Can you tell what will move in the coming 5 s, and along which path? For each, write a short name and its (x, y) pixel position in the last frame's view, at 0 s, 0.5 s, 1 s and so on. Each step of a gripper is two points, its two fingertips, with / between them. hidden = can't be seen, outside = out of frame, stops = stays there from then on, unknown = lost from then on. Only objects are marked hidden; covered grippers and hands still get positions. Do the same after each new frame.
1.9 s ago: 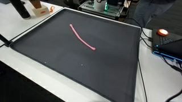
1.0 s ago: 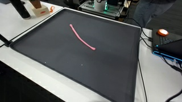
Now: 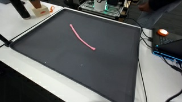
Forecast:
white dough scraper: hidden hidden hidden hidden (86, 1) (89, 12) (93, 26) (95, 33) (96, 39) (95, 41) (91, 41)
gripper: outside outside outside outside outside (88, 12)/(88, 12) (91, 24)/(92, 24) (93, 31)/(94, 32) (94, 37)/(95, 37) (94, 39)/(95, 40) (90, 40)/(91, 41)

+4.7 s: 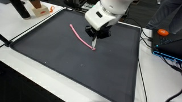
white dough scraper: (94, 42) (87, 40) (78, 35) (73, 30) (69, 26) (67, 22) (65, 19) (65, 17) (65, 16) (66, 16) (70, 18)
gripper: (93, 40)/(93, 40) (86, 40)/(87, 40) (79, 35)/(80, 35) (75, 30)/(75, 30) (69, 27)/(69, 27) (67, 23)/(67, 23) (66, 21)/(66, 22) (66, 20)/(66, 20) (66, 19)/(66, 19) (66, 19)/(66, 19) (70, 20)/(70, 21)

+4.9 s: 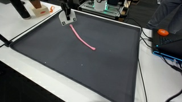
white dough scraper: (68, 17) (76, 19) (83, 20) (89, 17) (95, 13) (94, 21) (89, 35) (87, 42) (87, 46) stops
gripper: (68, 20)/(68, 20) (74, 22)/(75, 22) (84, 22)/(84, 22) (95, 16)/(95, 16) (98, 14)/(98, 14) (98, 17)/(98, 17) (92, 35)/(92, 36) (88, 45)/(88, 45) (88, 47)/(89, 47) stops

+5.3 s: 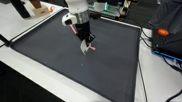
white dough scraper: (86, 46) (87, 45) (88, 44) (89, 43) (89, 44) (88, 43) (87, 43) (87, 42) (87, 41) (90, 39) (94, 36)
gripper: (87, 46)/(88, 46) (88, 45)/(89, 46) (89, 44)/(90, 45) (90, 44)/(90, 44) (90, 44)/(91, 44) (90, 44)/(90, 44) (88, 43)/(89, 44) (87, 43)/(88, 43) (87, 42)/(88, 43) (91, 40)/(91, 41) (94, 37)/(95, 37)

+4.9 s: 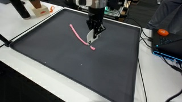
white dough scraper: (94, 36) (94, 36) (95, 35) (98, 30) (101, 36) (104, 41) (103, 45) (101, 48) (99, 47) (96, 46) (92, 45)
gripper: (94, 38)/(94, 38) (94, 37)/(94, 38) (95, 37)/(96, 37) (98, 32)/(99, 32) (102, 36)/(102, 37) (102, 42)/(102, 42) (101, 45)/(102, 45) (100, 47)/(101, 47) (99, 45)/(100, 45) (97, 44)/(97, 44) (92, 43)/(93, 43)

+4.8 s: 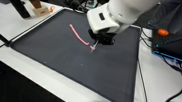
white dough scraper: (95, 46) (89, 45) (81, 42) (75, 39) (72, 35) (70, 31) (68, 27) (66, 20) (66, 16) stops
gripper: (95, 43)/(95, 44) (89, 42)/(89, 43) (82, 41)/(82, 42) (76, 39)/(76, 39) (72, 36)/(72, 37) (71, 33)/(72, 33) (68, 28)/(69, 29) (67, 22)/(67, 22) (66, 18)/(67, 18) stops

